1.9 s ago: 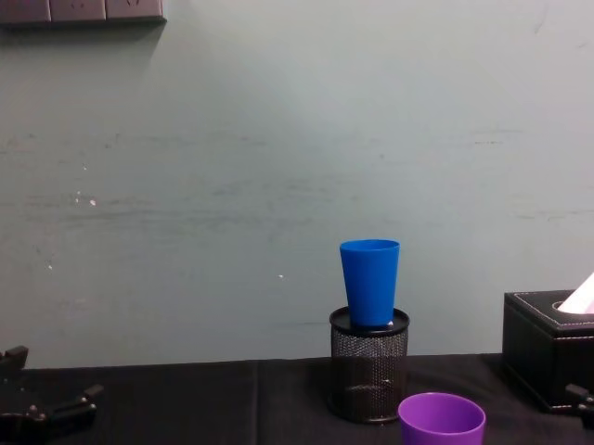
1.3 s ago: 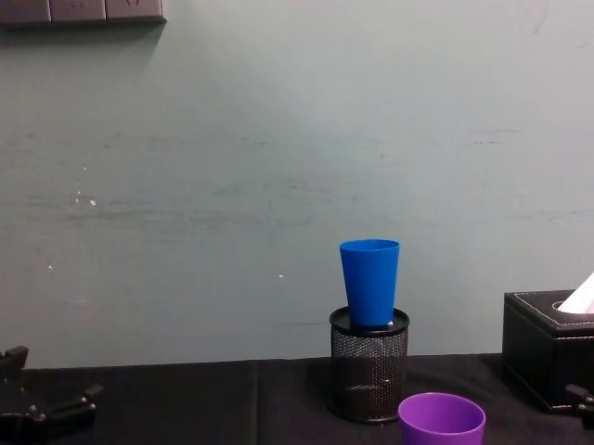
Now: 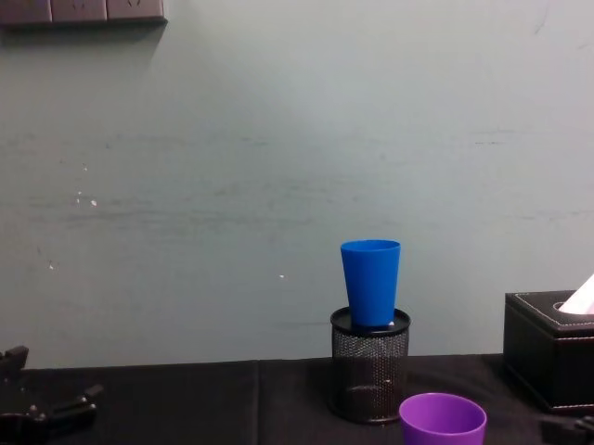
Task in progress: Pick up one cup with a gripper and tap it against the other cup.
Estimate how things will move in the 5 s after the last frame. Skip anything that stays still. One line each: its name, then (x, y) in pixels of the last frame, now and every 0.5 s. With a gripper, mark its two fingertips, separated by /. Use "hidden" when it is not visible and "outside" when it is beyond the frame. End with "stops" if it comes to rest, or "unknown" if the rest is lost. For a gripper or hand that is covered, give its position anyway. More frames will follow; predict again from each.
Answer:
purple plastic cup: (440, 443) (439, 443) (438, 443) (436, 413) (434, 358) (433, 348) stops
robot's right gripper: outside/(547, 429) outside/(487, 426) outside/(462, 422) (408, 434)/(453, 409) (406, 342)/(450, 322) (404, 336)/(448, 317) stops

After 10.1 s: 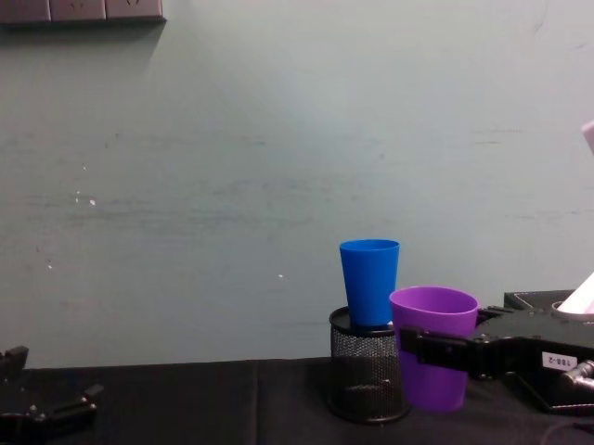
purple plastic cup: (433, 349) (421, 336) (394, 317) (394, 314) (391, 300) (387, 296) stops
robot's right gripper: (404, 337)/(448, 317) (402, 333)/(445, 313) (368, 304)/(410, 291) (367, 302)/(411, 290) (365, 286)/(408, 278) (361, 279)/(403, 273) stops

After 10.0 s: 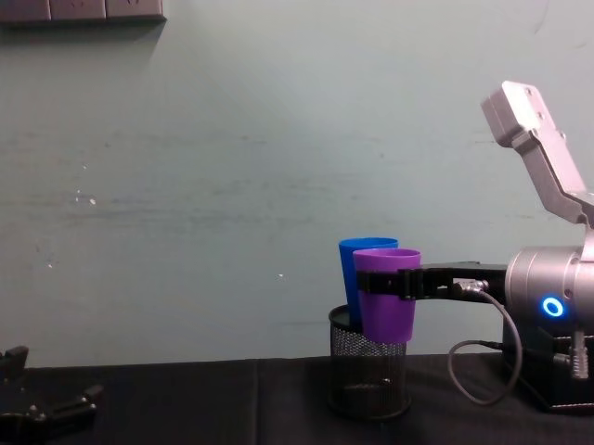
purple plastic cup: (387, 296) (387, 296) (387, 296) (387, 296) (389, 305) (402, 351) (414, 396) (423, 441) (432, 443) stops
robot's right gripper: (361, 280)/(404, 273) (361, 280)/(404, 273) (361, 280)/(404, 273) (361, 280)/(404, 273) (361, 280)/(404, 273) (366, 286)/(410, 280) (382, 355)/(430, 343) (394, 431)/(441, 409) (395, 438)/(457, 408) (430, 330)/(502, 311) (522, 361)/outside

